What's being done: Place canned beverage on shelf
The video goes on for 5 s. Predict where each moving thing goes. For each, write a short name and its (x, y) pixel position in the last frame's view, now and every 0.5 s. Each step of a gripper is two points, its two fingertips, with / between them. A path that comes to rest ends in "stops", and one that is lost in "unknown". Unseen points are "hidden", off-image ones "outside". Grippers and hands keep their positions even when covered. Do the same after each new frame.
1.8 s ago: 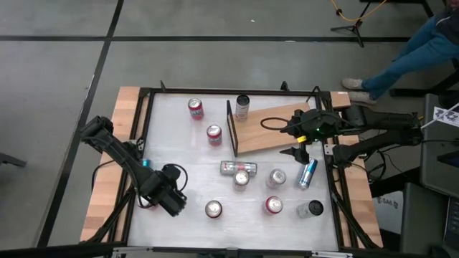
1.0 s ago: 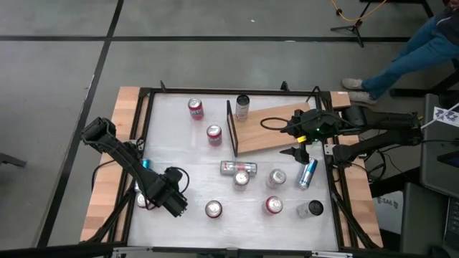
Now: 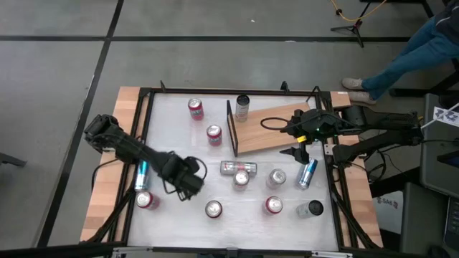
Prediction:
blue slim beverage can: hidden hidden hidden hidden hidden (230, 143) (232, 147) (232, 149) (232, 149) (233, 148) (240, 140)
robot's left gripper: (179, 172)/(184, 182) (197, 150)/(199, 161) (202, 144)/(202, 155) (211, 134)/(212, 145) (218, 129)/(219, 141) (223, 131)/(224, 143) (226, 135)/(226, 147) (226, 136)/(225, 149) (227, 134)/(226, 148) (227, 132)/(226, 148) (222, 124)/(222, 140)
robot's right gripper: (280, 152)/(281, 133) (280, 152)/(281, 133) (272, 154)/(272, 135) (256, 152)/(258, 133) (242, 147)/(244, 126) (232, 151)/(233, 131) (230, 155)/(230, 135) (230, 157)/(230, 141) (231, 156)/(230, 144) (232, 156)/(231, 145) (243, 150)/(242, 138)

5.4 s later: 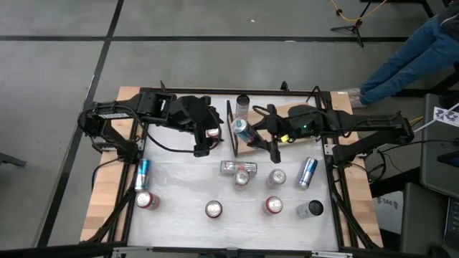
blue slim beverage can: (245, 132) (245, 131) (248, 130) (251, 132) (265, 122) (282, 110) (274, 105) (265, 104) (257, 108) (264, 105) (261, 107)
robot's left gripper: (223, 123)/(223, 139) (232, 111)/(234, 128) (236, 108)/(238, 125) (241, 109)/(244, 126) (231, 114)/(233, 130) (212, 116)/(214, 132) (207, 131)/(208, 145) (209, 137)/(210, 150) stops
robot's right gripper: (248, 143)/(248, 131) (247, 142)/(247, 129) (246, 141)/(247, 128) (246, 141)/(246, 129) (256, 136)/(257, 123) (275, 119)/(277, 107) (270, 111)/(272, 102) (261, 113)/(261, 104) (255, 114)/(255, 106) stops

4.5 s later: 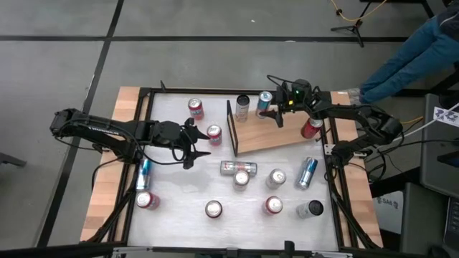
robot's left gripper: (211, 139)/(211, 153) (211, 139)/(211, 153) (211, 139)/(211, 152) (211, 139)/(211, 152) (211, 139)/(211, 153) (211, 139)/(211, 153) (211, 139)/(211, 153) (211, 139)/(211, 153) (210, 139)/(211, 151) (218, 141)/(219, 154) (223, 147)/(224, 160)
robot's right gripper: (260, 112)/(260, 103) (256, 113)/(257, 105) (255, 115)/(255, 107) (255, 116)/(255, 107) (255, 118)/(256, 107) (255, 117)/(256, 106) (257, 114)/(258, 104) (259, 110)/(260, 98) (264, 105)/(266, 91) (272, 107)/(272, 92) (270, 129)/(265, 113)

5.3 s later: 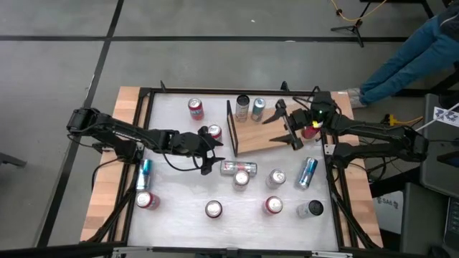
silver can with red and green print: (238, 168) (238, 168) (238, 168) (238, 168) (238, 168) (238, 168) (232, 163) (229, 160) (226, 157) (223, 154) (219, 151)
robot's left gripper: (223, 146)/(225, 158) (224, 147)/(225, 163) (225, 154)/(227, 170) (225, 160)/(225, 175) (226, 161)/(227, 174) (226, 162)/(226, 172) (217, 157)/(218, 168) (208, 151)/(209, 162) (207, 151)/(207, 162) (209, 146)/(208, 158) (207, 139)/(205, 151)
robot's right gripper: (269, 140)/(263, 125) (268, 147)/(261, 131) (267, 149)/(260, 134) (267, 149)/(260, 134) (266, 148)/(260, 133) (264, 146)/(259, 131) (264, 146)/(259, 131) (265, 147)/(259, 132) (268, 163)/(260, 148) (259, 149)/(256, 134) (260, 144)/(256, 131)

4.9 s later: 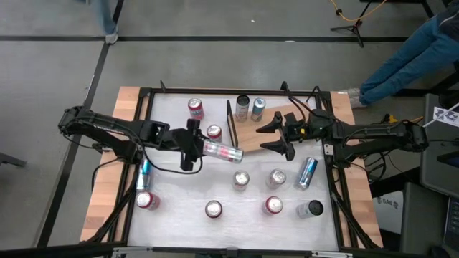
silver can with red and green print: (222, 151) (207, 150) (191, 148) (184, 158) (184, 160) hidden (193, 148) (194, 142) hidden hidden (206, 151)
robot's left gripper: (209, 139)/(208, 151) (193, 138)/(191, 150) (172, 139)/(172, 150) (165, 151)/(165, 162) (175, 153)/(174, 164) (175, 151)/(175, 162) (176, 144)/(177, 155) (176, 137)/(178, 147) (177, 139)/(177, 150) (185, 136)/(180, 147) (197, 137)/(190, 146)
robot's right gripper: (260, 144)/(256, 131) (259, 142)/(256, 129) (259, 142)/(256, 130) (258, 144)/(256, 131) (258, 145)/(257, 132) (258, 146)/(257, 133) (258, 147)/(257, 134) (258, 147)/(257, 135) (255, 145)/(253, 132) (247, 146)/(245, 133) (238, 150)/(236, 136)

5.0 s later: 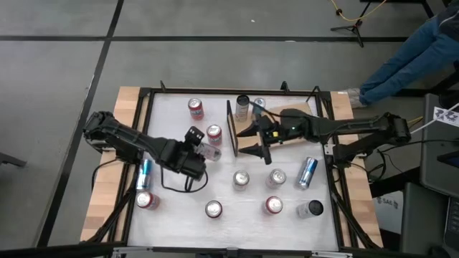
silver can with red and green print: (206, 151) (214, 155) (219, 154) (223, 155) (228, 157) (233, 157) (237, 153) (242, 150) stops
robot's left gripper: (197, 137)/(190, 146) (204, 141)/(199, 150) (209, 141)/(204, 149) (216, 142)/(210, 149) (217, 142)/(212, 150) (223, 143)/(217, 150) (229, 139)/(224, 147) (234, 135)/(229, 143) (234, 134)/(229, 143) stops
robot's right gripper: (238, 150)/(236, 136) (232, 149)/(232, 136) (232, 150)/(232, 136) (234, 154)/(232, 141) (235, 158)/(232, 141) (237, 161)/(234, 145) (239, 163)/(237, 147) (241, 164)/(239, 151) stops

